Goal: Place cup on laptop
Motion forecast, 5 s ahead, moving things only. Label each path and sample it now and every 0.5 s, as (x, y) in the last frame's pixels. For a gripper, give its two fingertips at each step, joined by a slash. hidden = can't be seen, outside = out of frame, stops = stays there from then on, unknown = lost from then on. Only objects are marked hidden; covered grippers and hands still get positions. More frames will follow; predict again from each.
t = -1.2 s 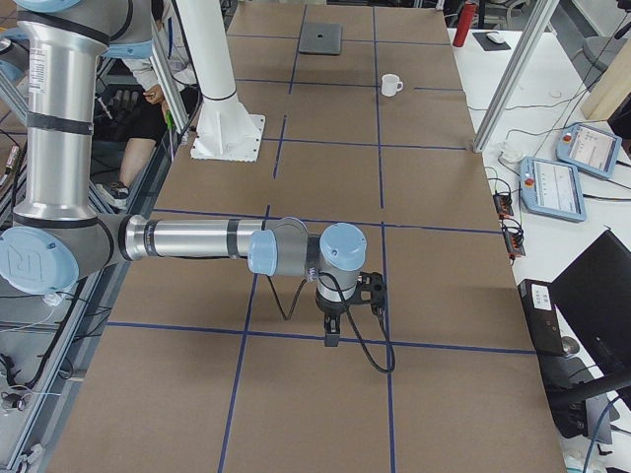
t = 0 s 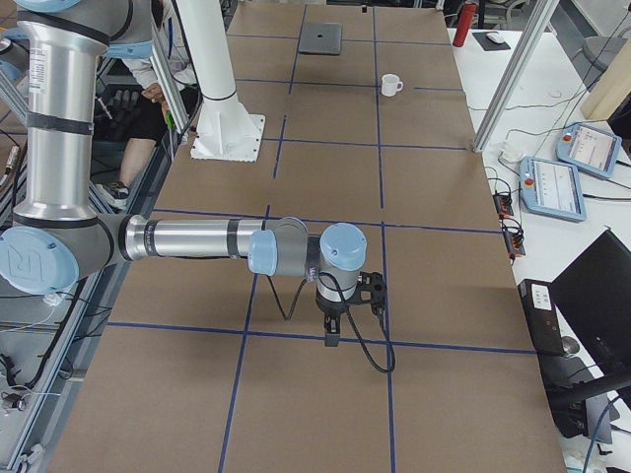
white cup: (391, 85) (391, 85) (391, 85) (391, 85) (389, 86) (382, 62) (375, 34) (364, 14) (346, 11) (334, 16) (322, 21)
right gripper: (364, 13)/(364, 9) (376, 39)/(376, 34) (388, 65)/(388, 60) (401, 91)/(401, 86) (400, 91)/(400, 88) (393, 67)/(393, 65) (385, 40)/(385, 38) (374, 20)/(374, 18) (356, 17)/(356, 15) (344, 21)/(344, 19) (332, 26)/(332, 24)

